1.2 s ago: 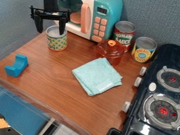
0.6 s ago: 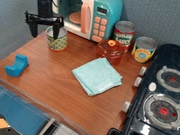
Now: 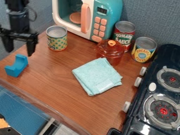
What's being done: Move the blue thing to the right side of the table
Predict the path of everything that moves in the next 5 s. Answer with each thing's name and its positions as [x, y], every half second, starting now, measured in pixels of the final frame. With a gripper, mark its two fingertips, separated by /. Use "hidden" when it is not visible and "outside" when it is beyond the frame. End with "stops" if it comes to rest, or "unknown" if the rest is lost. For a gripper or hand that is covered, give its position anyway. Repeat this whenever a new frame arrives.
blue arch block: [17, 66] [17, 66] [17, 66] [19, 64] [23, 61] [54, 58] [87, 81] [102, 103] stops
black robot gripper: [10, 52]/[30, 56] [1, 64]/[19, 70] [3, 71]/[19, 75] [7, 72]/[21, 76] [10, 70]/[25, 74] [42, 67]/[58, 72] [75, 90]/[90, 96] [89, 111]/[104, 119] [86, 105]/[102, 115] [77, 89]/[96, 98] [68, 73]/[90, 81]

